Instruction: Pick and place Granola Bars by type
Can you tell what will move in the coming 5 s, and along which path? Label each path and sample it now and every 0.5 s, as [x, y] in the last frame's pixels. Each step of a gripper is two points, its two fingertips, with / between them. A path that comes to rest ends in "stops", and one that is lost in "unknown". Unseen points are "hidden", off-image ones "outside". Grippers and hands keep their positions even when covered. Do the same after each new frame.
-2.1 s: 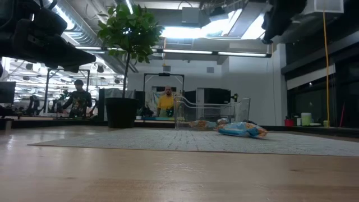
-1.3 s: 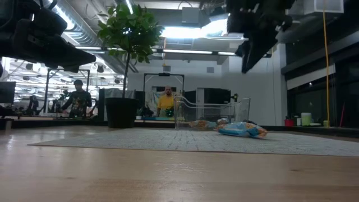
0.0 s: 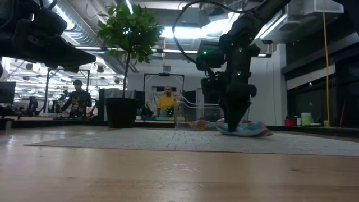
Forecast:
blue and orange granola bar: [243, 129] [241, 124] [234, 103] [229, 69] [239, 28] [239, 24] [229, 33] [218, 47] [214, 71] [210, 88] [206, 106]
robot's right gripper: [231, 133]/[228, 133] [231, 133]/[230, 133] [227, 111]/[226, 111] [219, 76]/[219, 77] [232, 32]/[232, 33] [236, 25]/[236, 26] [224, 34]/[224, 35] [216, 47]/[217, 47] [210, 72]/[211, 73] [206, 89]/[206, 89] [204, 98]/[204, 98]

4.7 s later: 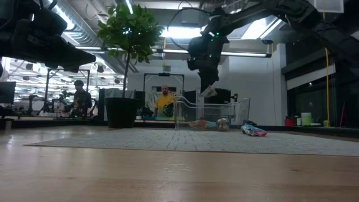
blue and orange granola bar: [209, 92] [204, 115] [209, 120] stops
robot's right gripper: [204, 93]/[205, 94] [204, 98]/[205, 99] [213, 97]/[216, 99] [215, 69]/[218, 72] [229, 35]/[231, 38] [246, 9]/[247, 12] [262, 29]/[263, 33] [252, 65]/[252, 70] [244, 73]/[246, 79] [243, 98]/[249, 103] [242, 119]/[260, 126]

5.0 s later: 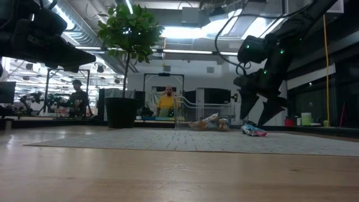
blue and red granola bar: [254, 131] [254, 130] [255, 130] [256, 121] [264, 100] [286, 69] [315, 29] hidden hidden hidden hidden
robot's right gripper: [242, 119]/[260, 126] [241, 132]/[260, 136] [247, 134]/[257, 135] [246, 127]/[249, 128] [252, 105]/[254, 106] [277, 76]/[278, 79] [304, 33]/[303, 38] outside outside outside outside

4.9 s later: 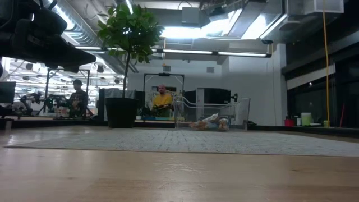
robot's right gripper: outside outside outside outside outside outside outside outside outside/[276, 11] [308, 19]/[293, 30] [296, 50]/[293, 51]

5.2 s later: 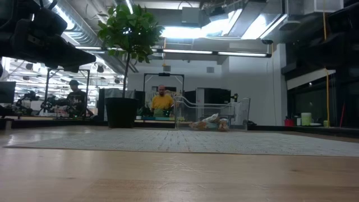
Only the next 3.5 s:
robot's right gripper: [295, 54]/[294, 54] [289, 59]/[289, 59] [287, 76]/[287, 76] [288, 73]/[288, 73] [291, 45]/[291, 45] stops

